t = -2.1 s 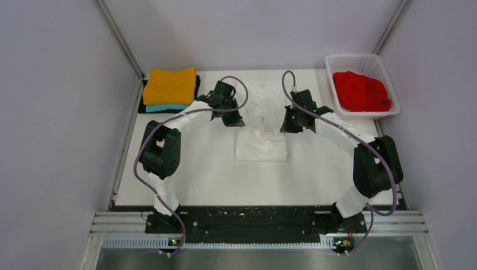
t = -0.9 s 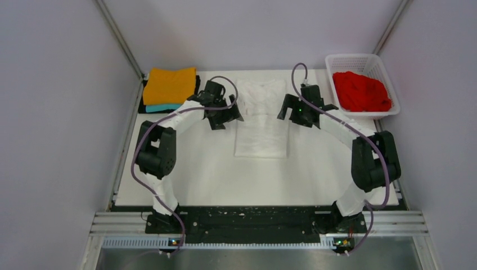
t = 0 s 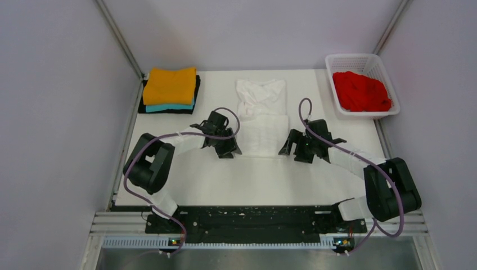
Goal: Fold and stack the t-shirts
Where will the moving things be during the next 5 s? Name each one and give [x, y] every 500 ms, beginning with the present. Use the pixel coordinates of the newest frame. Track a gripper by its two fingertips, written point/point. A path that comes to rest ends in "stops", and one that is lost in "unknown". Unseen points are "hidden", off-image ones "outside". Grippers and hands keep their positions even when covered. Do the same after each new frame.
white t-shirt: [262, 119] [262, 119] [263, 127] [265, 137] [262, 147] [260, 136] [260, 133] [261, 131] stops
robot's left gripper: [233, 157]/[241, 153] [239, 156]/[239, 156] [239, 156]/[239, 156] [236, 173]/[236, 173] [232, 173]/[232, 173] [231, 133]/[231, 133] [236, 110]/[236, 110] [239, 105]/[239, 105] [242, 103]/[242, 103] [232, 109]/[247, 103] [233, 126]/[247, 121]
robot's right gripper: [280, 153]/[294, 158] [283, 153]/[290, 156] [283, 156]/[284, 156] [286, 174]/[286, 174] [285, 182]/[285, 182] [285, 146]/[285, 146] [289, 127]/[289, 127] [289, 118]/[289, 118] [288, 114]/[289, 114] [284, 105]/[296, 114] [282, 117]/[296, 122]

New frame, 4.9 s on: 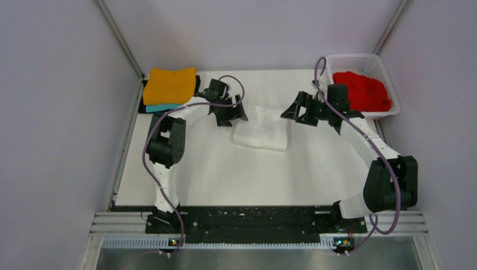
white t-shirt: [262, 128] [263, 127] [258, 123] [231, 108] [208, 83] [198, 74] [189, 66] [183, 81] [176, 83] [172, 83] [171, 84]
robot's left gripper: [233, 126]/[247, 120] [243, 128]/[251, 126] [242, 122]/[243, 121] [214, 98]/[214, 98] [195, 74]/[196, 74] [188, 69]/[188, 69] [182, 54]/[183, 55] [168, 68]/[168, 68] [153, 79]/[153, 79] [140, 83]/[159, 80] [145, 85]/[166, 75]
robot's right gripper: [282, 115]/[295, 120] [287, 120]/[302, 123] [290, 123]/[307, 124] [294, 123]/[313, 124] [298, 121]/[317, 122] [298, 122]/[318, 123] [301, 121]/[320, 123] [304, 121]/[324, 123] stops

